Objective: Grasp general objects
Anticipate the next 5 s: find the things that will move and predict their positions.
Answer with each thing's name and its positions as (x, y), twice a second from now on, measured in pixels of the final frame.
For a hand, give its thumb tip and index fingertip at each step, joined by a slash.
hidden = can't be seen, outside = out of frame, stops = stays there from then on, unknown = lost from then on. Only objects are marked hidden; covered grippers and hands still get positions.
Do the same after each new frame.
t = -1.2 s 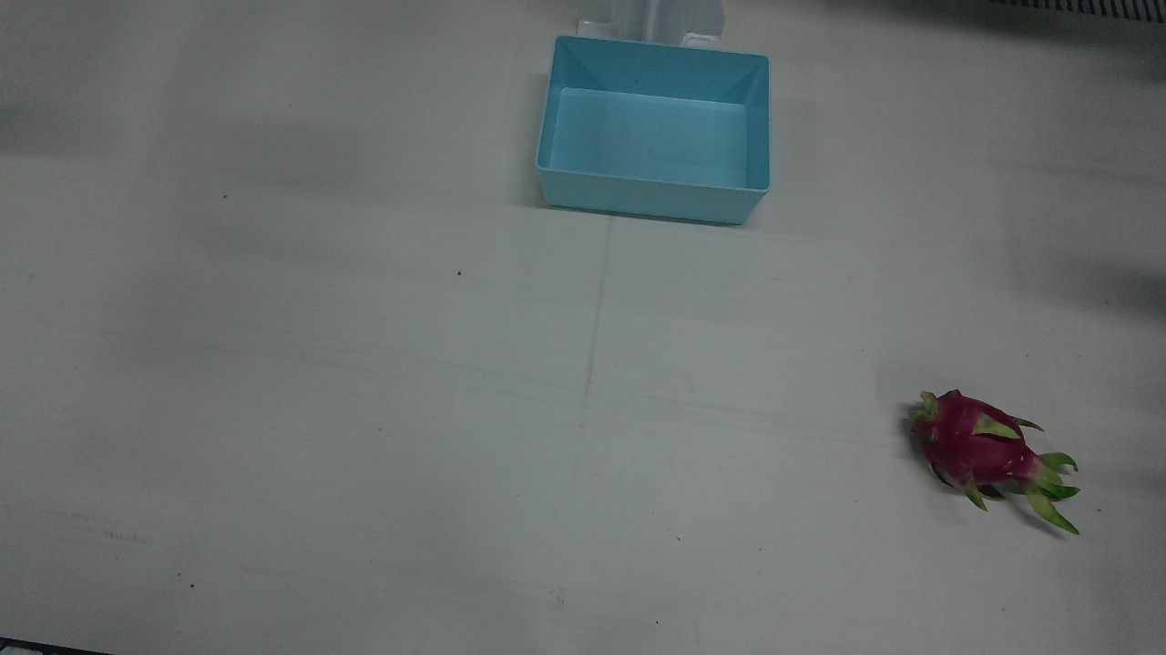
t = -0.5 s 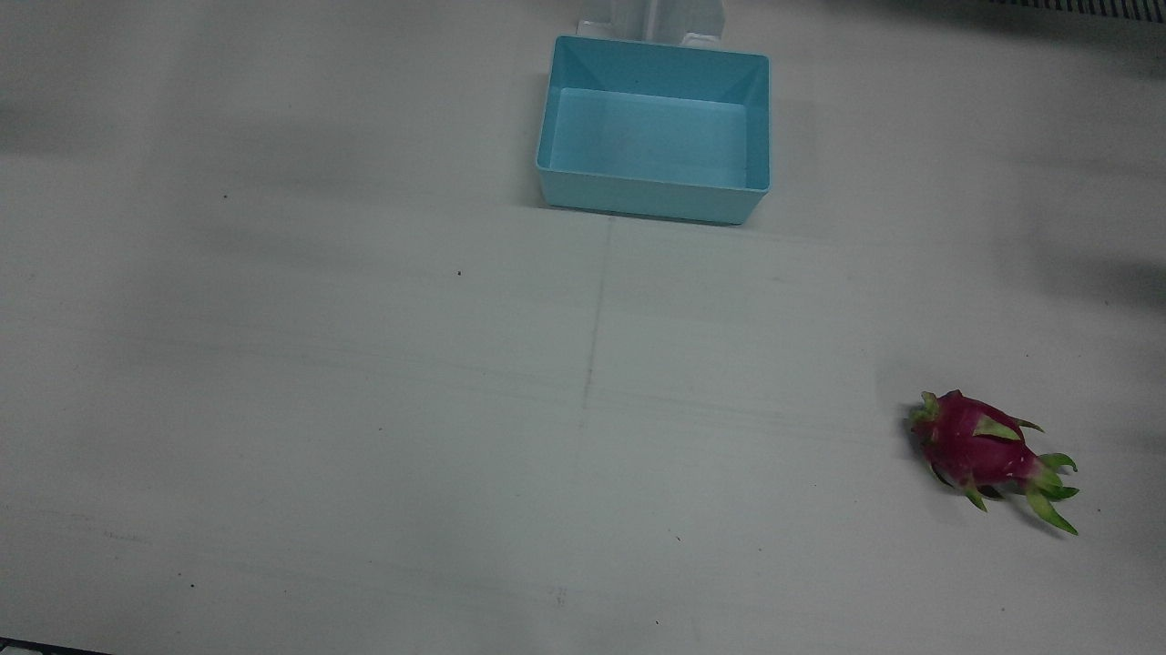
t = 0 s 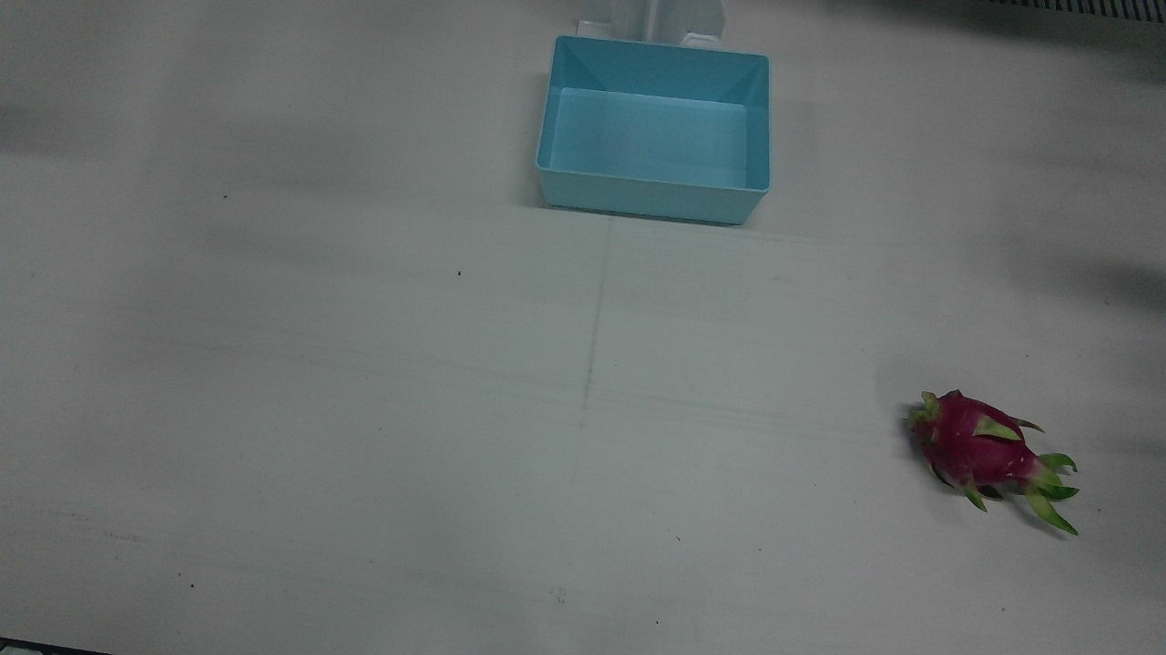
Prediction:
white robot hand: outside outside outside outside (1020, 362)/(949, 440) (1005, 371)/(936, 448) (981, 385)/(917, 460) (979, 396)/(917, 472) (986, 406)/(926, 482) (986, 410)/(928, 493) (987, 413)/(930, 503)

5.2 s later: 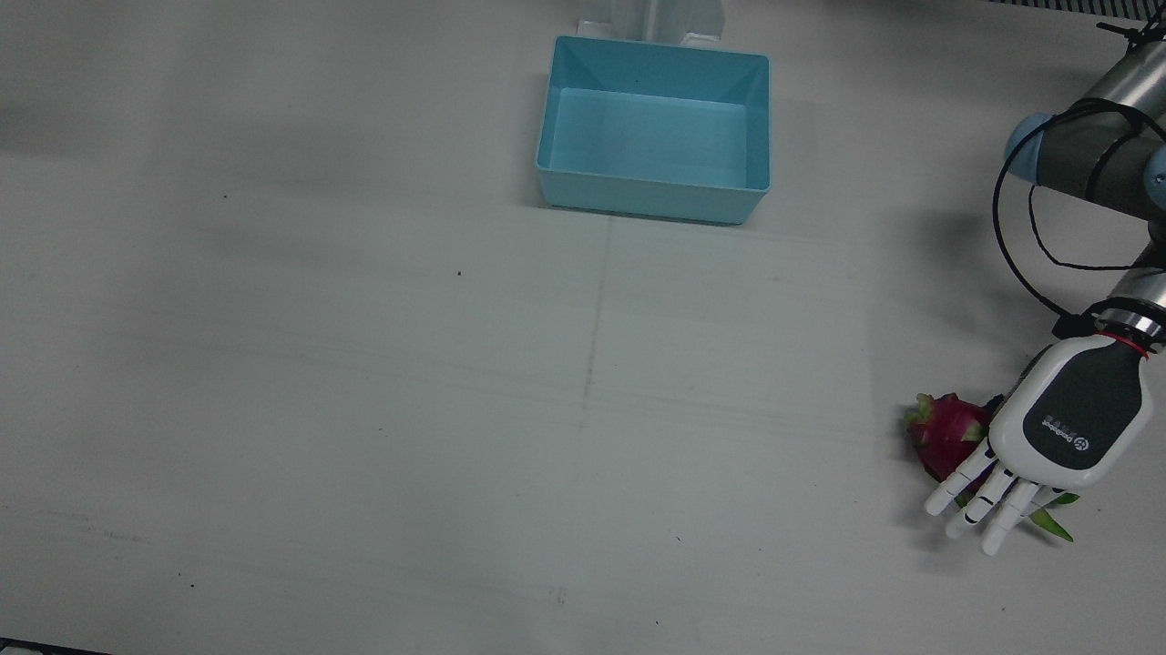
pink dragon fruit: (977, 455) (983, 447) (990, 440) (951, 369) (902, 284) (853, 199) (783, 133) (724, 89) (703, 111) (682, 132) (692, 132)
white robot hand: (987, 415)/(931, 508) (1000, 417)/(948, 493) (1013, 420)/(964, 479) (978, 359)/(923, 403) (933, 285)/(870, 313) (889, 211)/(817, 223) (815, 150)/(743, 155) (753, 100)/(679, 100) (739, 83)/(655, 86) (726, 67)/(631, 72) (743, 90)/(647, 101)

